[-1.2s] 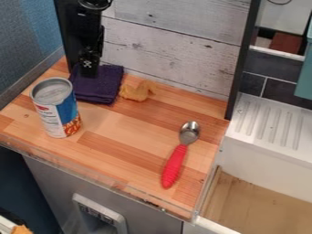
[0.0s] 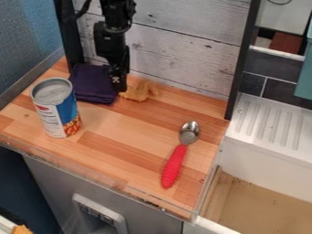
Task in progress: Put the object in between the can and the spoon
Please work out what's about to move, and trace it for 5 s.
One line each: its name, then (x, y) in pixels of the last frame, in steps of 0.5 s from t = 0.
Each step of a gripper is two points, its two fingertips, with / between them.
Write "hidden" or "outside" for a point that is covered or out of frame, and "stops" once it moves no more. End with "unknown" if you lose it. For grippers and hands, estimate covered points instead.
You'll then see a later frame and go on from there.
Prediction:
toy chicken wing: (138, 91) (139, 91) (139, 91) (139, 89) (139, 81) (132, 103) (124, 125) (117, 147) (116, 152) stops
black robot gripper: (118, 91)/(123, 77) (122, 95)/(126, 81) (125, 99)/(129, 85) (127, 101)/(132, 87) (126, 93)/(129, 85) (116, 115)/(120, 107) (106, 136)/(112, 128) (96, 158)/(103, 150) (92, 159)/(100, 149) (89, 154)/(98, 141) (87, 151)/(97, 137)

